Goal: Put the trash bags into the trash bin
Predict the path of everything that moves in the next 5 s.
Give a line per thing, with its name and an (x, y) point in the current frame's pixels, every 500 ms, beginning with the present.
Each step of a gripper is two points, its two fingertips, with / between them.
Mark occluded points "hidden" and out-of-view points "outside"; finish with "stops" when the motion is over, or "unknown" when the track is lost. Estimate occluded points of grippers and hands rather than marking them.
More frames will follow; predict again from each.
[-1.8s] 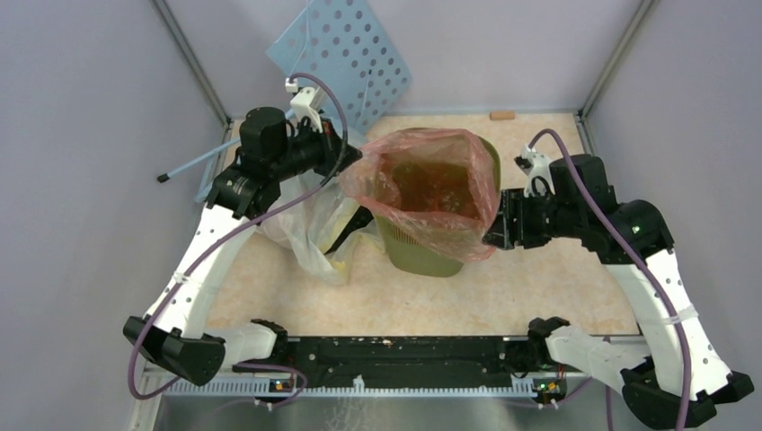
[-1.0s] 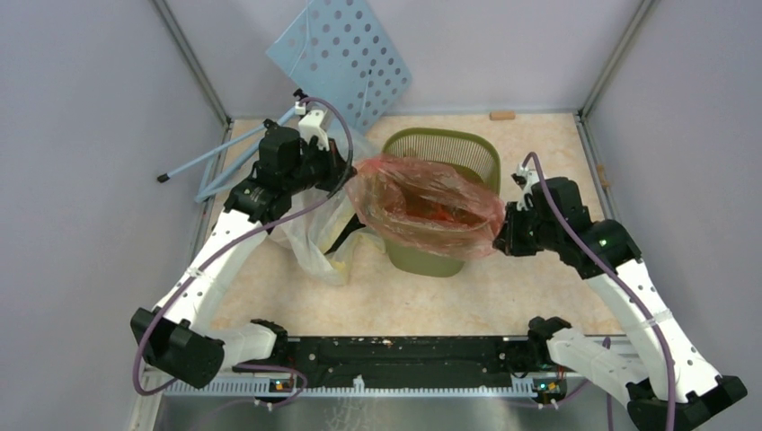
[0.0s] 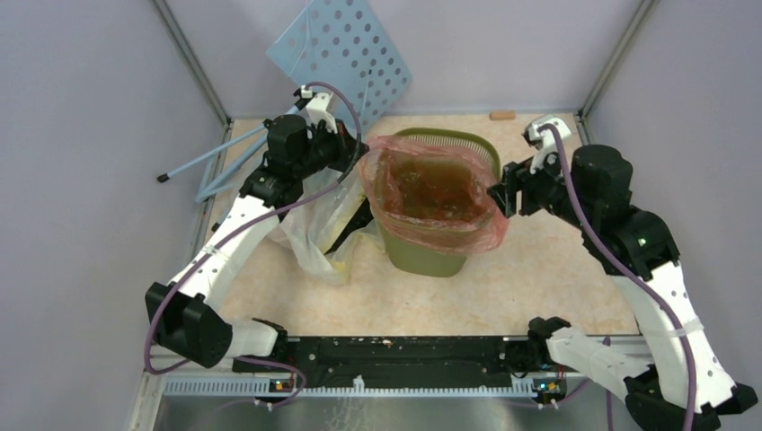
robot's left gripper: (368, 146)/(368, 146) (371, 141)/(371, 141) (383, 142)/(383, 142) (394, 144)/(394, 144) (400, 149)/(400, 149) (396, 159)/(396, 159) (371, 150)/(384, 149) (335, 175)/(355, 173) (344, 210)/(359, 206) (355, 220)/(367, 215) (356, 225)/(368, 220)
robot's right gripper: (488, 187)/(510, 176) (496, 157)/(496, 157) (507, 145)/(507, 145) (501, 149)/(501, 149) (483, 168)/(483, 168) (489, 174)/(489, 174) (494, 182)/(508, 187) (497, 214)/(515, 221) (480, 222)/(491, 227) (475, 226)/(480, 229) (472, 233)/(478, 238)

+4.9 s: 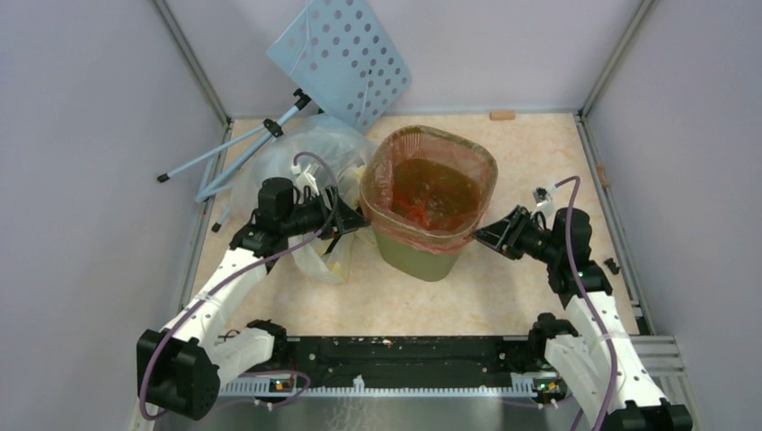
robot's left gripper: (357, 225)/(369, 221) (350, 223)/(365, 219) (340, 219)/(358, 216) (339, 214)/(357, 213) (351, 209)/(366, 209) (356, 210)/(370, 209) (358, 209)/(371, 209) (361, 209)/(373, 209) (362, 208)/(374, 207) (362, 204)/(374, 203) (362, 201)/(374, 201)
robot's right gripper: (473, 233)/(477, 236) (482, 230)/(495, 238) (529, 181)/(533, 182) (450, 175)/(450, 175) (424, 206)/(424, 206) (429, 230)/(429, 230) (430, 243)/(430, 243) (430, 252)/(430, 252) (430, 257)/(430, 257) (431, 257)/(431, 257) (428, 234)/(428, 234)

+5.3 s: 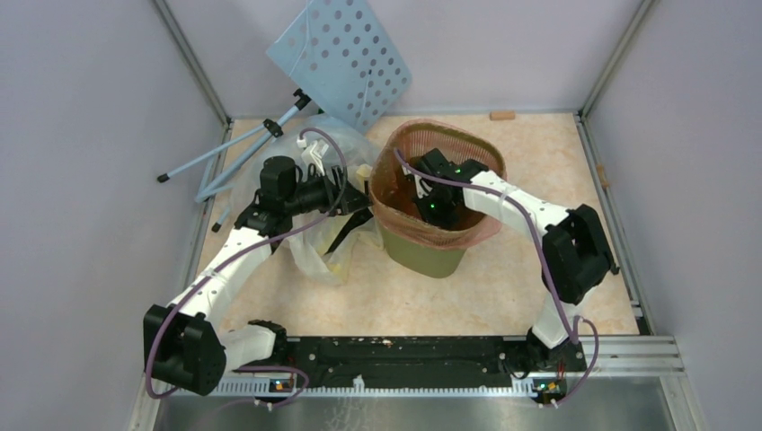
red translucent trash bag: (437, 185) (437, 185) (441, 184) (456, 175) (471, 166) (479, 160) (482, 154) stops
olive green trash bin: (435, 195) (435, 195) (438, 193) (454, 185) (470, 176) (478, 169) (479, 163) stops
clear plastic bag with yellow rim: (312, 195) (312, 195) (313, 196) (318, 197) (322, 198) (323, 198) (323, 198) (323, 199) (327, 197) (339, 184) (343, 174)
robot's left gripper: (361, 200)/(374, 200) (360, 202)/(373, 201) (347, 202)/(365, 204) (339, 200)/(360, 203) (336, 198)/(357, 201) (334, 197)/(356, 200) (301, 194)/(329, 195) (252, 232)/(281, 213) (270, 256)/(293, 233) (319, 211)/(345, 199) (313, 205)/(340, 195)
robot's right gripper: (430, 238)/(430, 238) (431, 222)/(432, 222) (427, 200)/(444, 182) (415, 225)/(416, 222) (436, 188)/(436, 188) (433, 158)/(436, 156) (454, 148)/(482, 138) (534, 181)/(563, 186) (525, 219)/(550, 228) (511, 231)/(538, 241) (508, 232)/(535, 244)

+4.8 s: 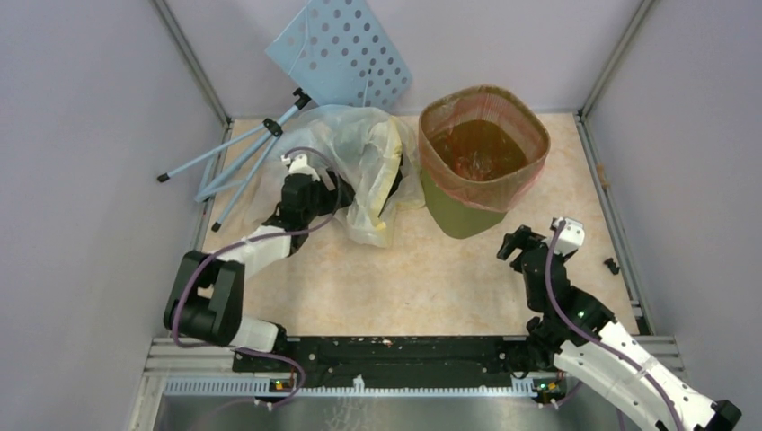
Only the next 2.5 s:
robot's left gripper: (327, 196)/(353, 188) (289, 227)/(317, 216) (281, 240)/(311, 232) (275, 222)/(308, 222) (285, 210)/(315, 214) (285, 206)/(315, 211)
robot's right gripper: (508, 234)/(536, 245) (527, 219)/(550, 238) (510, 213)/(541, 218) (513, 210)/(543, 214) stops

